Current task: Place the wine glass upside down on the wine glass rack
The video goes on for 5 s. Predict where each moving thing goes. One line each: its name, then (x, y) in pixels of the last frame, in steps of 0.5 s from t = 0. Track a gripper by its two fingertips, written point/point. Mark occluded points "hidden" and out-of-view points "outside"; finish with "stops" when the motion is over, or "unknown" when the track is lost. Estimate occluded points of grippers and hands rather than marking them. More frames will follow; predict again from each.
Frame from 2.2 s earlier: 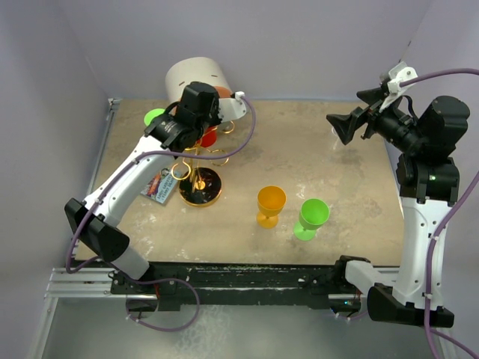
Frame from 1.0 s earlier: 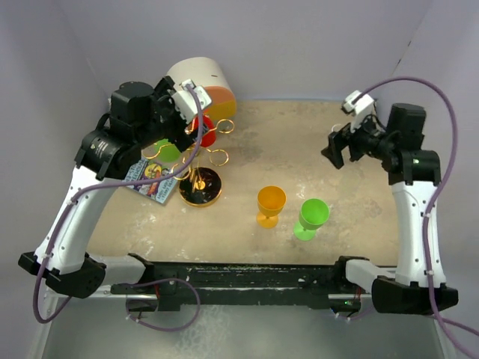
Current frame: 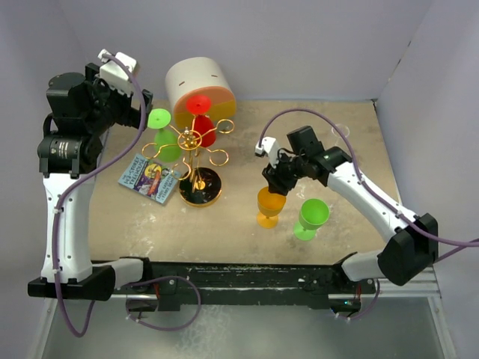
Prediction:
orange wine glass: (270, 206) (270, 206) (270, 206) (275, 174) (281, 116) (276, 89) (269, 90) (262, 90) (260, 94) (252, 98) (231, 95)
robot's left gripper: (119, 88)/(151, 104) (112, 89)/(146, 104) (111, 92)/(145, 105) (122, 92)/(153, 106) (129, 85)/(158, 98) (172, 83)/(194, 96) (212, 87)/(228, 99) (226, 91)/(234, 97) (233, 96)/(234, 97) (230, 97)/(230, 97) (206, 88)/(206, 88)
robot's right gripper: (269, 191)/(275, 180) (272, 190)/(273, 187) (274, 191)/(274, 189) (274, 165)/(274, 165) (299, 104)/(299, 104) (295, 68)/(296, 67) (285, 72)/(285, 72) (282, 75)/(282, 74) (280, 77)/(280, 76) (271, 94)/(285, 75) (288, 104)/(308, 74)

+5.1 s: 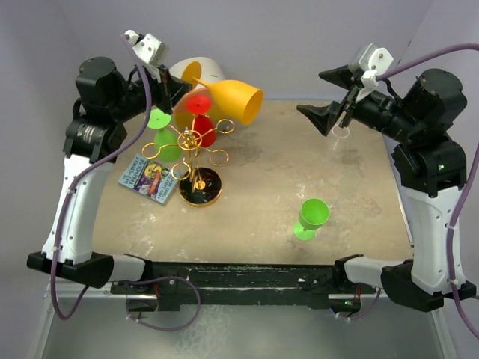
orange wine glass: (226, 94) (178, 129) (148, 143) (124, 151) (116, 156) (137, 151) (153, 150) (163, 152) (168, 157) (167, 161) (166, 164)
robot's left gripper: (191, 84)/(191, 84) (136, 108)/(136, 108) (74, 139)/(74, 139) (53, 143)/(53, 143) (95, 138)/(95, 138) (120, 129)/(120, 129) (135, 125)/(135, 125) (147, 126)/(147, 126) (153, 131)/(153, 131) (154, 136)/(154, 136) (153, 138)/(153, 138)
robot's right gripper: (298, 104)/(319, 74) (311, 112)/(334, 84) (313, 124)/(340, 99) (319, 136)/(347, 113) (312, 136)/(337, 115) (311, 135)/(335, 115) (312, 137)/(337, 116) stops

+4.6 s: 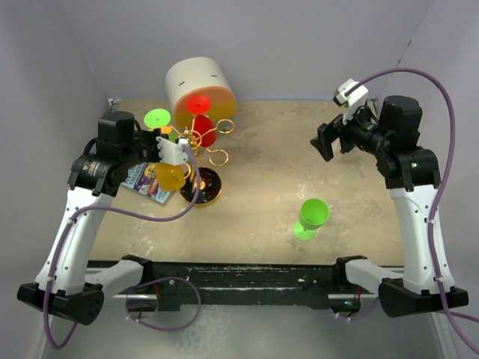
orange wine glass: (167, 162) (166, 164) (164, 166) (162, 167) (158, 169) (159, 172) (158, 164) stops
robot's left gripper: (154, 136)/(154, 136) (153, 138)/(153, 138) (154, 141)/(154, 141) (152, 141)/(152, 141) (146, 142)/(146, 142) (146, 148)/(146, 150) (143, 149)/(143, 154) (138, 151)/(138, 159) (132, 147)/(133, 166) (120, 126)/(132, 161) (123, 108)/(148, 139)
robot's right gripper: (312, 140)/(337, 119) (312, 141)/(337, 119) (312, 141)/(337, 119) (312, 142)/(336, 121) (311, 142)/(336, 121) (311, 146)/(336, 125) (311, 146)/(336, 125) (312, 147)/(336, 127) (315, 153)/(340, 132) (328, 146)/(357, 130) (337, 135)/(364, 127)

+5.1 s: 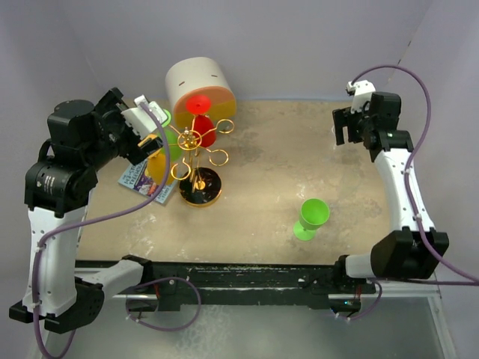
clear wine glass: (338, 141) (338, 141) (338, 141) (338, 141) (340, 133) (320, 137) (311, 124) (296, 108) (276, 95) (266, 92) (265, 91)
robot's left gripper: (124, 106)/(150, 136) (122, 105)/(150, 135) (122, 105)/(150, 135) (122, 104)/(151, 133) (113, 100)/(148, 125) (135, 98)/(164, 122) (141, 99)/(169, 121) (153, 98)/(178, 117) (188, 98)/(207, 113) (221, 104)/(234, 110) (233, 107)/(241, 110)
robot's right gripper: (337, 133)/(363, 127) (341, 133)/(358, 130) (343, 131)/(353, 129) (345, 132)/(346, 131) (353, 122)/(355, 122) (338, 127)/(340, 126) (331, 112)/(332, 111) (325, 95)/(327, 94) (298, 78)/(299, 77) (286, 75)/(287, 74) (287, 75)/(288, 74)

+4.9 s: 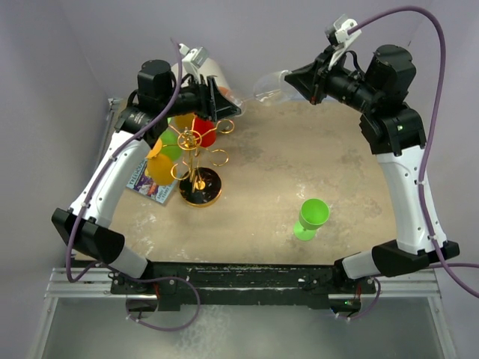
clear wine glass: (264, 91) (267, 93) (268, 95) (266, 100) (258, 104) (249, 112) (249, 132) (252, 143) (253, 149) (250, 150) (246, 151)
robot's left gripper: (233, 107)/(240, 110) (236, 108)/(241, 109) (237, 107)/(240, 109) (236, 108)/(236, 108) (226, 106)/(226, 106) (211, 98)/(211, 98) (214, 109)/(214, 109) (223, 114)/(223, 114) (228, 120)/(228, 120) (230, 121)/(230, 121) (228, 126)/(228, 126)
robot's right gripper: (286, 75)/(287, 74) (291, 77)/(293, 75) (290, 80)/(291, 79) (288, 84)/(289, 83) (283, 96)/(296, 80) (314, 95)/(337, 73) (333, 99)/(362, 84) (334, 113)/(367, 98) (339, 113)/(372, 99) stops

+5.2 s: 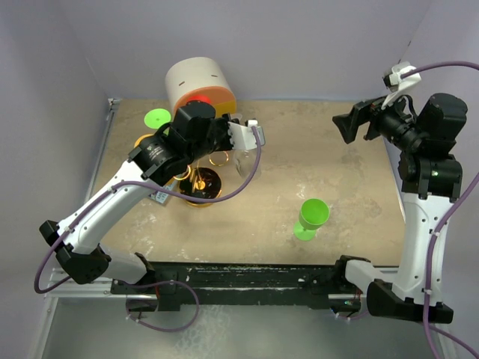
clear wine glass: (244, 151) (240, 150) (236, 148) (231, 147) (228, 145) (225, 143) (222, 141) (223, 140) (227, 142) (231, 148) (233, 150)
robot's left gripper: (227, 125)/(227, 125) (223, 123)/(223, 123) (221, 122)/(221, 122) (216, 123)/(216, 123) (210, 122)/(210, 122) (208, 119)/(208, 119) (210, 117)/(210, 117) (212, 116)/(212, 116) (219, 119)/(219, 119) (224, 124)/(224, 124) (225, 126)/(225, 126)

